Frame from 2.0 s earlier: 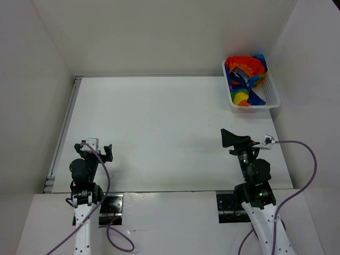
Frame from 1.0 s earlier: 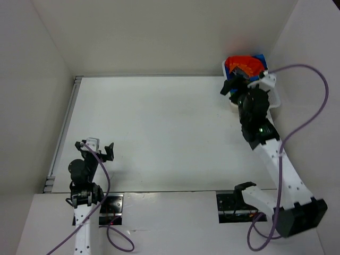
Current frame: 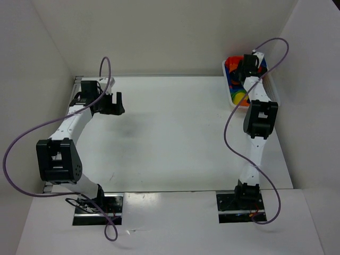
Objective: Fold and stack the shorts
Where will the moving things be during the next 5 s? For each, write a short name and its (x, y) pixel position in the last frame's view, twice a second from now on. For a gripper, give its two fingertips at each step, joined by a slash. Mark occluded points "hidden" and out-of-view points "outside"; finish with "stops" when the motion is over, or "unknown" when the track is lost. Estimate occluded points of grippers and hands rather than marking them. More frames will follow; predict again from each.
rainbow striped shorts: (246, 80) (247, 78) (242, 67) (189, 67) (153, 105) (153, 105) (153, 105) (154, 103) (154, 103) (154, 103) (156, 97)
robot's left gripper: (109, 109)/(124, 110) (109, 110)/(125, 112) (96, 100)/(115, 103) (82, 98)/(102, 100) (85, 102)/(104, 103) (88, 126)/(106, 126) (88, 118)/(105, 118) (94, 114)/(109, 114) (107, 109)/(107, 109) (106, 111)/(106, 111) (82, 83)/(82, 83)
robot's right gripper: (242, 76)/(256, 81) (251, 77)/(251, 77) (262, 12)/(262, 12) (162, 14)/(162, 14) (205, 69)/(219, 74) (163, 100)/(176, 98) (167, 104)/(180, 104) (166, 102)/(179, 102) (174, 95)/(186, 97) (174, 102)/(174, 102) (187, 77)/(187, 77)

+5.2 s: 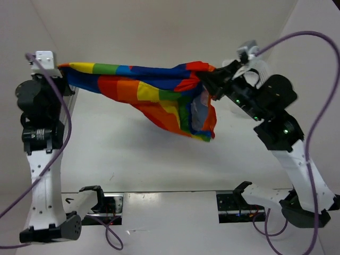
rainbow striped shorts: (157, 94) (152, 116) (158, 130) (161, 133) (161, 132) (155, 127) (149, 123) (149, 123) (149, 122) (154, 121) (160, 125)
robot's left gripper: (64, 70)/(64, 70) (69, 52)/(69, 52) (105, 80)/(120, 82) (113, 136)/(127, 138) (121, 136)/(130, 139) (122, 128)/(122, 128) (105, 117)/(116, 117) (103, 152)/(116, 154) (112, 169)/(124, 176) (122, 166)/(122, 166) (114, 164)/(122, 169)
robot's right gripper: (195, 70)/(195, 70) (185, 73)/(185, 73) (183, 83)/(197, 87) (195, 105)/(207, 105) (195, 125)/(208, 122) (201, 125)/(201, 125) (195, 125)/(204, 126) (194, 131)/(204, 133) (193, 131)/(202, 134) (199, 136)/(199, 136) (199, 132)/(213, 139)

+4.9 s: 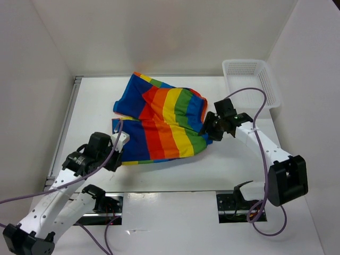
rainbow striped shorts: (160, 122) (160, 127) (159, 127) (160, 130) (160, 133) (156, 135) (152, 138) (153, 137) (157, 128) (160, 133) (163, 145)
robot's left gripper: (118, 162)/(121, 164) (116, 133)/(129, 138) (115, 105)/(128, 107) (118, 110)/(119, 110) (112, 118)/(120, 119) (117, 79)/(130, 81) (126, 82)/(138, 84) (129, 86)/(131, 86) (124, 70)/(124, 70) (119, 124)/(119, 124) (118, 156)/(118, 156)
robot's right gripper: (199, 134)/(208, 138) (194, 102)/(210, 107) (187, 99)/(202, 100) (190, 97)/(204, 98) (196, 102)/(198, 102) (197, 111)/(197, 111) (191, 112)/(191, 112) (191, 112)/(191, 112) (197, 93)/(197, 93) (203, 115)/(203, 115) (206, 123)/(206, 123)

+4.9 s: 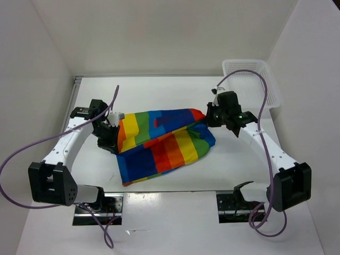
rainbow striped shorts: (162, 143) (163, 150) (161, 147) (161, 130) (160, 115) (160, 115) (160, 115) (160, 115) (161, 115) (165, 122) (165, 123)
robot's left gripper: (117, 153)/(117, 153) (120, 169)/(120, 169) (119, 161)/(127, 167) (125, 151)/(132, 154) (125, 111)/(134, 113) (105, 109)/(116, 110) (112, 119)/(122, 119) (117, 122)/(118, 122) (117, 113)/(117, 113) (125, 135)/(125, 135) (124, 143)/(124, 143)
robot's right gripper: (205, 121)/(205, 121) (204, 130)/(217, 129) (186, 121)/(186, 121) (187, 142)/(187, 142) (181, 111)/(182, 111) (191, 115)/(200, 118) (192, 126)/(202, 130) (190, 130)/(199, 134) (196, 124)/(198, 124) (208, 127)/(210, 127) (210, 138)/(215, 141)

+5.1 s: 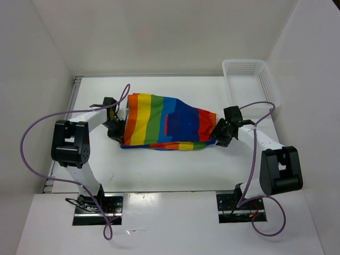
rainbow striped shorts: (165, 123) (165, 122) (165, 122) (166, 123) (168, 124) (168, 125) (159, 125) (146, 128) (146, 127) (158, 127) (163, 129)
robot's left gripper: (123, 142)/(123, 142) (120, 143)/(125, 143) (121, 143)/(123, 143) (124, 105)/(133, 106) (133, 104)/(139, 105) (130, 104)/(138, 105) (131, 113)/(140, 114) (131, 111)/(137, 112) (125, 112)/(133, 113) (119, 113)/(128, 114) (114, 113)/(124, 114)
robot's right gripper: (209, 138)/(216, 144) (204, 137)/(211, 144) (207, 139)/(207, 139) (209, 133)/(210, 133) (211, 136)/(211, 136) (213, 125)/(213, 125) (176, 111)/(176, 111) (135, 130)/(136, 130) (154, 118)/(154, 117) (195, 139)/(204, 140) (208, 122)/(219, 127)

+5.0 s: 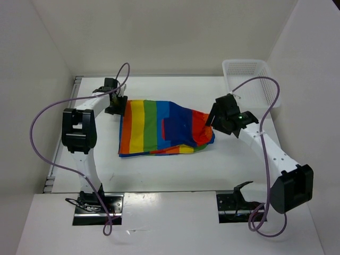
rainbow striped shorts: (163, 129) (163, 129) (162, 128) (161, 127) (159, 127) (158, 127) (158, 126) (159, 126) (159, 127) (162, 126) (171, 122)
robot's left gripper: (114, 114)/(124, 115) (145, 126)/(153, 130) (140, 141)/(148, 146) (138, 139)/(146, 144) (138, 139)/(146, 144) (136, 138)/(145, 143) (136, 138)/(144, 142) (136, 138)/(145, 143) (136, 139)/(145, 143) (135, 139)/(145, 144) (132, 133)/(143, 135)
robot's right gripper: (208, 124)/(220, 129) (196, 120)/(196, 120) (198, 119)/(198, 119) (193, 107)/(193, 107) (173, 129)/(173, 129) (186, 144)/(186, 144) (204, 137)/(204, 137) (198, 136)/(209, 145) (197, 137)/(198, 138) (204, 131)/(204, 131) (199, 108)/(199, 108)

